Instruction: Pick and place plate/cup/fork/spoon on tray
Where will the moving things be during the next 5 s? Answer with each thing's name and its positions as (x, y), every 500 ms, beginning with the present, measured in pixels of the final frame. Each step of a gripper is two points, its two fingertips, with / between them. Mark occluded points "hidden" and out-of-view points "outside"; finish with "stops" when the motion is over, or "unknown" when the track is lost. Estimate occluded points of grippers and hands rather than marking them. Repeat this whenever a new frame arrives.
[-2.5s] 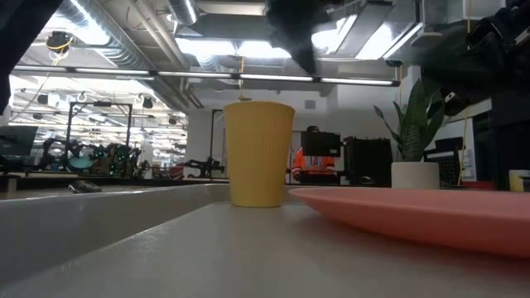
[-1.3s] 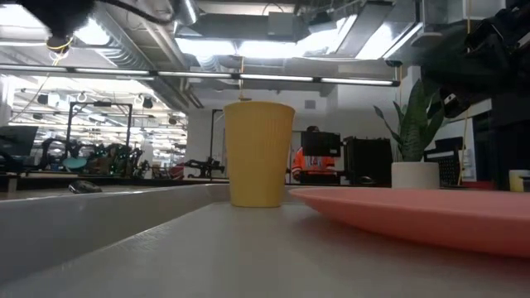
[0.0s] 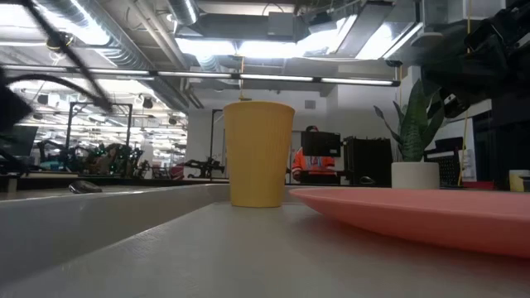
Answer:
metal fork: hidden (50, 194) (47, 190) (44, 185) (42, 187) (40, 191) stops
robot's left gripper: outside (8, 194)/(8, 194) outside outside (16, 214)/(16, 214) outside (24, 166)/(24, 166) (19, 158)/(19, 158) (15, 153)/(15, 153) (51, 115)/(51, 115) (91, 128)/(91, 128)

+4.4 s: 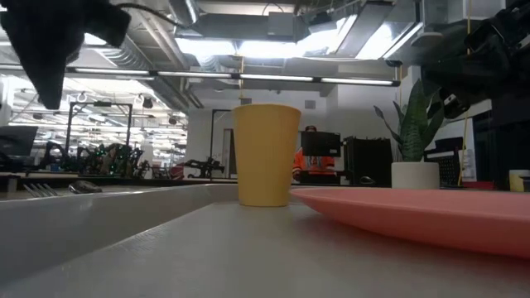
metal fork: (40, 191) (40, 191) (42, 191) (45, 191) hidden hidden hidden (132, 187) (133, 187) (135, 187) (165, 185)
metal spoon: (85, 188) (85, 188) (85, 188) (94, 188) (119, 187) (152, 185) (153, 185) (153, 185) (153, 185) (153, 185) (169, 185)
robot's left gripper: (55, 109)/(55, 109) (93, 119)/(93, 119) (73, 186)/(73, 186) (69, 200)/(69, 200) (111, 196)/(111, 196) (144, 190)/(144, 190) (143, 190)/(143, 190) (107, 179)/(107, 179) (106, 199)/(106, 199) (120, 200)/(120, 200) (167, 193)/(167, 193)

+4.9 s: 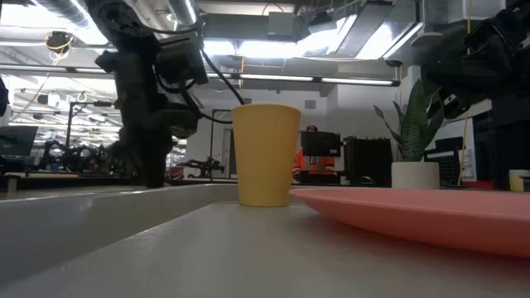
metal spoon: (164, 185) (190, 184) (195, 184) stops
robot's left gripper: (158, 195)/(158, 195) (185, 185)/(185, 185) (194, 170)/(194, 170) (48, 151)/(48, 151) (6, 166)/(6, 166) (134, 76)/(134, 76) (153, 38)/(153, 38) (137, 88)/(137, 88) stops
robot's right gripper: (433, 72)/(428, 77) (434, 72)/(429, 77) (434, 72)/(429, 77) (424, 65)/(420, 70) outside/(433, 4) outside (290, 38)/(292, 41) (241, 83)/(243, 86) (221, 81)/(224, 84) (219, 95)/(222, 98) (220, 96)/(223, 99)

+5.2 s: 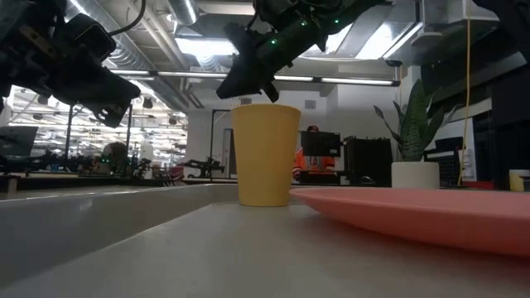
robot's left gripper: (139, 91)/(139, 91) (117, 36)/(117, 36) (119, 40)/(119, 40) (119, 41)/(119, 41) (119, 42)/(119, 42) (119, 42)/(119, 42) outside outside (121, 2)/(121, 2) (132, 70)/(132, 70) (132, 71)/(132, 71)
robot's right gripper: (217, 92)/(220, 95) (219, 92)/(221, 95) (203, 110)/(205, 114) (206, 117)/(208, 120) (204, 116)/(207, 119) (201, 113)/(203, 117) (196, 106)/(198, 110) (191, 98)/(193, 102) stops

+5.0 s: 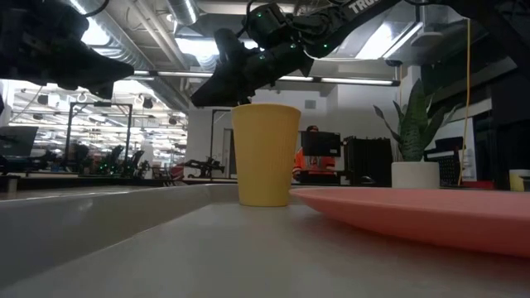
metal spoon: (195, 184) (195, 184) (195, 184) (195, 184) (195, 184) (195, 184) (195, 184) hidden (232, 179) (290, 148) hidden
robot's right gripper: (191, 97)/(192, 100) (193, 97)/(195, 100) (193, 94)/(201, 104) (182, 132)/(196, 139) (182, 165)/(198, 169) (183, 180)/(200, 182) (189, 190)/(206, 190) (206, 194)/(220, 193) (216, 190)/(216, 190) (265, 149)/(265, 149) (351, 102)/(351, 102)

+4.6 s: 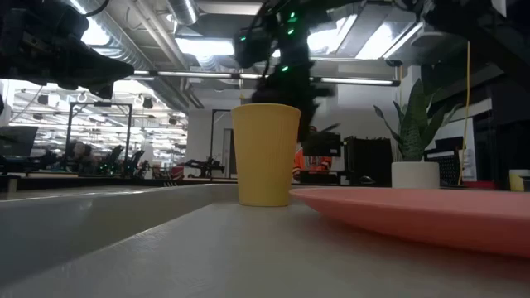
robot's right gripper: (295, 143)/(295, 143) (385, 105)/(385, 105) (518, 154)/(518, 154) outside outside outside (392, 24)/(400, 30) (262, 40)/(267, 44) (209, 106)/(213, 110) (179, 154)/(182, 157) (173, 161)/(174, 162)

